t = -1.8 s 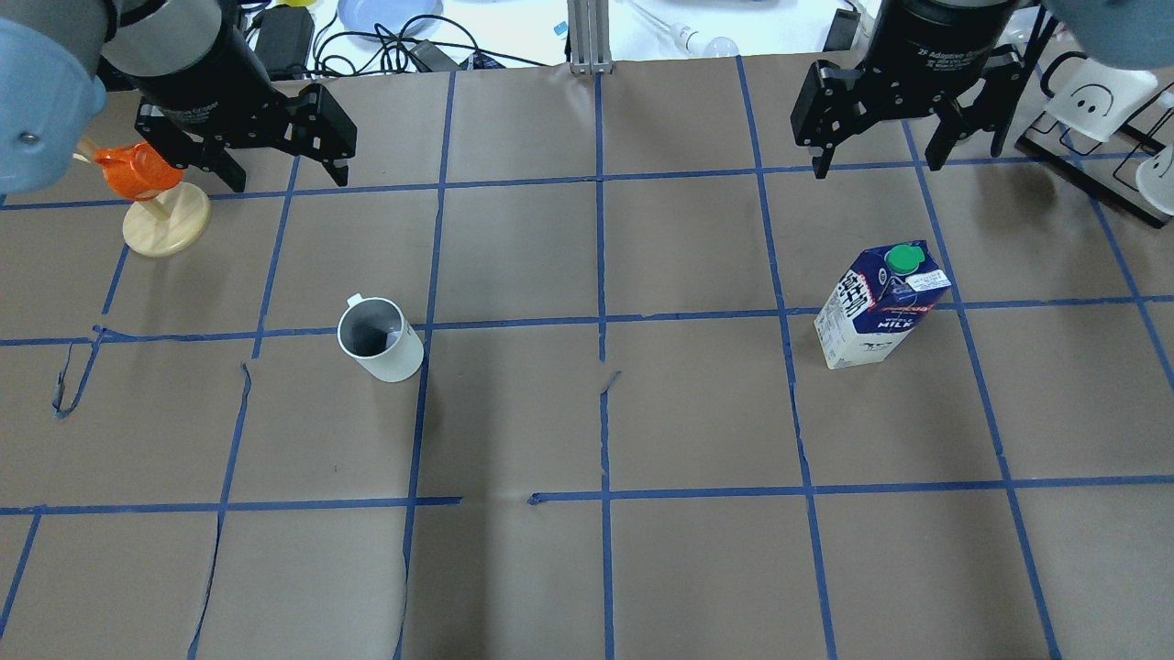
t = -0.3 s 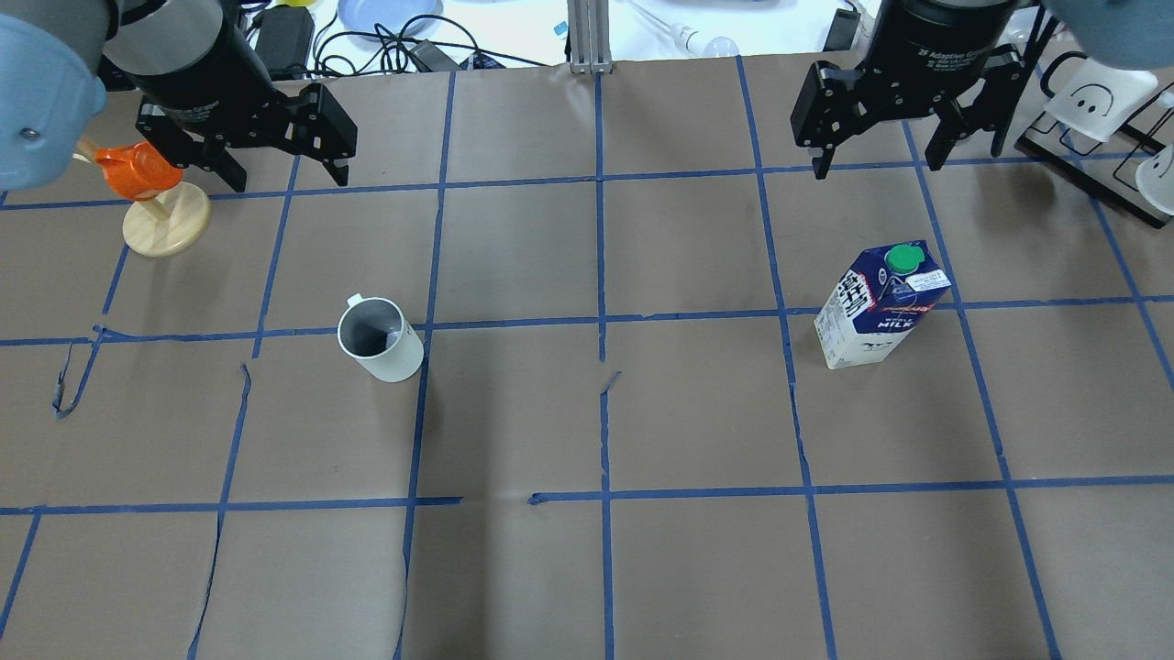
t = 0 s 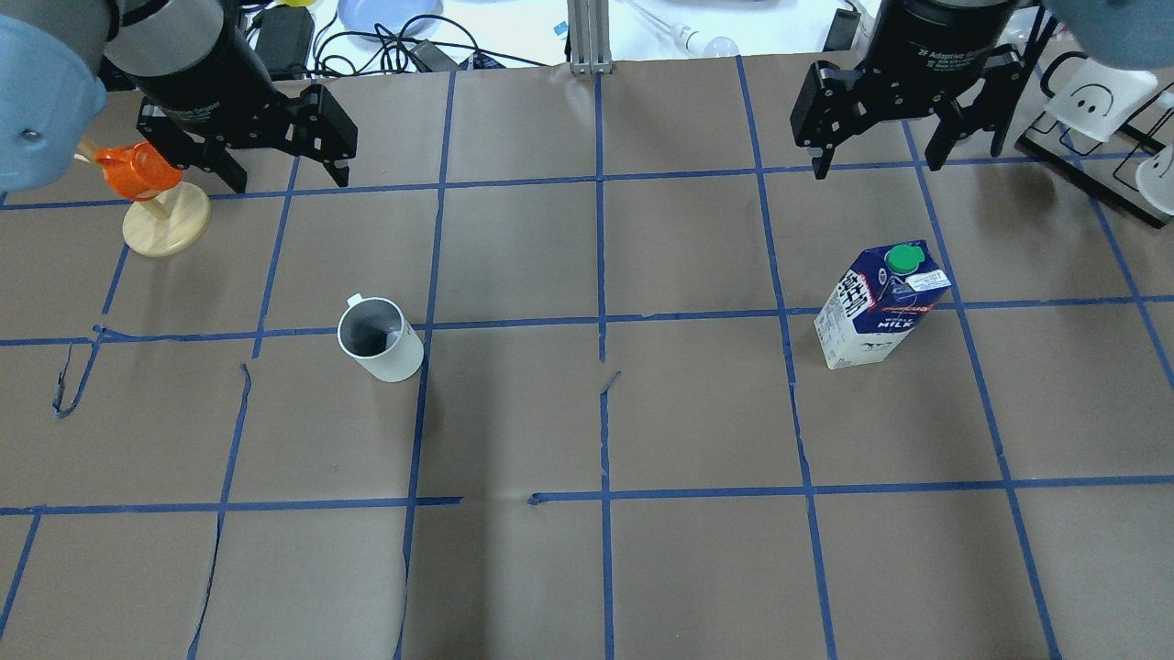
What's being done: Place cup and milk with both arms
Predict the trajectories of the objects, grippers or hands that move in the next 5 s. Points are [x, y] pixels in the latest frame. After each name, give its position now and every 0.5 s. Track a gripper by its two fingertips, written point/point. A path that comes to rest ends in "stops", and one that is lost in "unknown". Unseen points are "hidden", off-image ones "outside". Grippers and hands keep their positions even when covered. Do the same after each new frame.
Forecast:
white mug: [380, 339] [380, 339] [380, 339] [380, 339] [380, 339] [380, 339] [393, 318] [465, 282] [562, 274] [587, 297] [584, 297]
robot's left gripper: [248, 186]/[341, 178] [248, 187]/[341, 180] [248, 220]/[335, 219] [295, 304]/[367, 304] [305, 326]/[373, 326] [325, 341]/[371, 339] [352, 319]/[354, 319] [431, 281]/[433, 280] [527, 270]/[529, 269] [556, 293]/[559, 293] [530, 288]/[567, 280]

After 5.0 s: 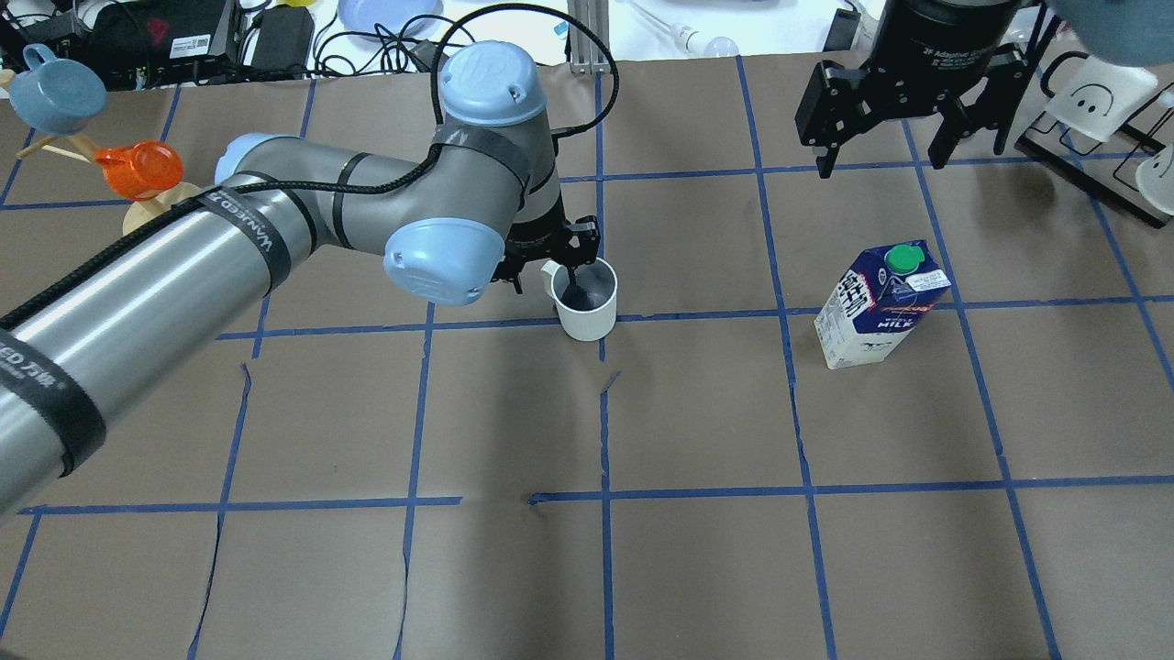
blue and white milk carton: [879, 306] [879, 306] [879, 306] [879, 306] [869, 292] [828, 264] [736, 270] [670, 277] [667, 282] stops
robot's left gripper: [526, 286]/[566, 278] [393, 227]/[473, 223] [273, 194]/[359, 191] [271, 191]/[358, 189] [256, 198]/[346, 196] [242, 199]/[334, 199] stops
robot's right gripper: [821, 195]/[920, 190] [853, 216]/[940, 210] [851, 296]/[926, 293] [851, 330]/[915, 327] [862, 310]/[899, 309] [816, 267]/[851, 265] [700, 268]/[735, 269] [642, 286]/[678, 289] [628, 282]/[685, 286] [641, 217]/[726, 223] [715, 199]/[812, 197]

